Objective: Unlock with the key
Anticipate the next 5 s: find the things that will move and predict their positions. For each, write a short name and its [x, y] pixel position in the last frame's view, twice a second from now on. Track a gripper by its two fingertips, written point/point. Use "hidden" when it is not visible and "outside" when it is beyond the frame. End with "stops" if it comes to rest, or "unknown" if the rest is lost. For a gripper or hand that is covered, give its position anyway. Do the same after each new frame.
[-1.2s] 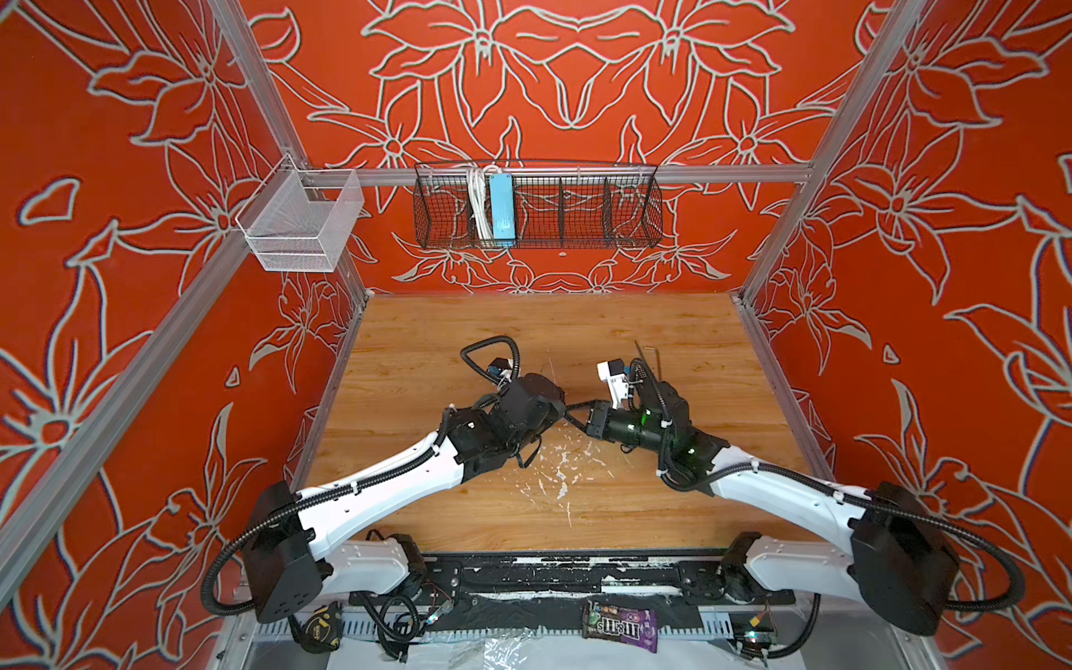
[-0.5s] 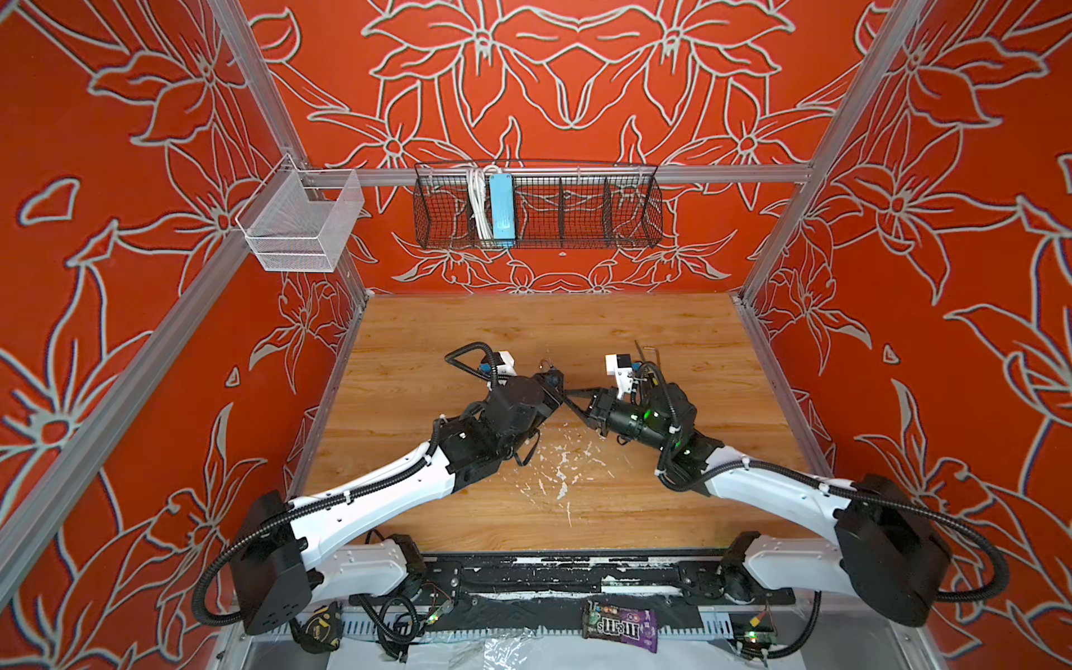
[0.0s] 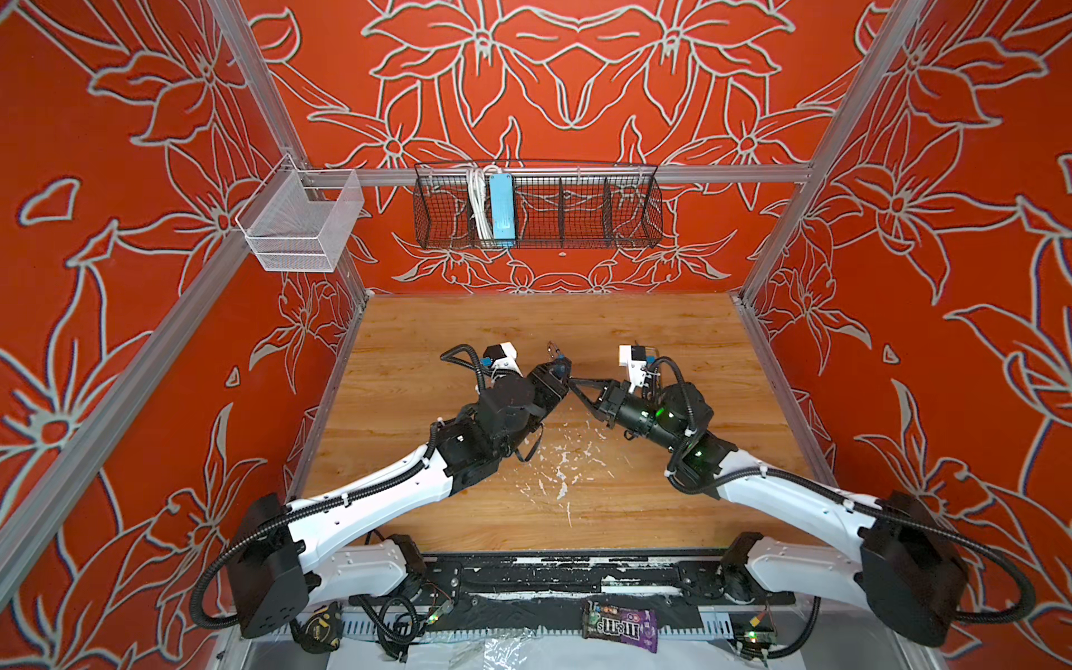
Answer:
blue padlock: [554, 357] [556, 367] [550, 392] [544, 416] [553, 418] [556, 417] [558, 419] [560, 422] [562, 419] [563, 410] [570, 412]
robot's left gripper: [563, 374]/[572, 364] [560, 384]/[571, 376] [549, 396]/[564, 395] [538, 420]/[552, 429] [549, 419]/[562, 430] [552, 418]/[564, 429] [553, 419]/[566, 430] [555, 422]/[567, 433] [556, 419]/[569, 430] [553, 415]/[567, 425] [563, 403]/[579, 403]
robot's right gripper: [567, 384]/[567, 385] [567, 395]/[568, 396] [577, 408]/[586, 408] [581, 408]/[597, 405] [565, 396]/[584, 391] [557, 390]/[578, 383] [559, 395]/[579, 386] [568, 402]/[588, 392] [576, 410]/[596, 400] [598, 420]/[618, 411] [624, 417]/[645, 418]

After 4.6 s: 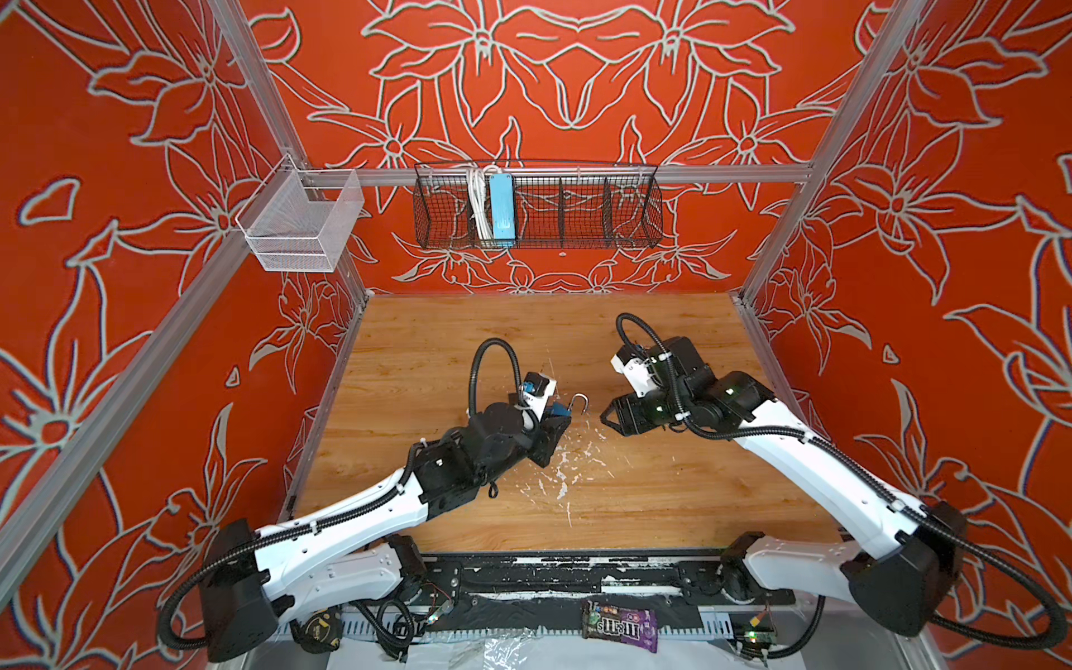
robot's left gripper: [555, 410]/[569, 419] [562, 404]/[577, 403] [549, 405]/[563, 401] [552, 402]/[565, 399] [552, 403]/[565, 400] [553, 403]/[566, 401] [543, 396]/[571, 391] [457, 380]/[499, 364] [372, 436]/[413, 416] [408, 407]/[448, 401] [405, 404]/[444, 397]
robot's right gripper: [602, 419]/[623, 411] [625, 419]/[646, 420] [625, 423]/[645, 429] [624, 416]/[644, 423] [626, 418]/[645, 425] [625, 417]/[644, 424] [627, 415]/[646, 423] [674, 386]/[701, 397] [711, 389]/[754, 402] [680, 401]/[720, 404] [676, 392]/[716, 393]

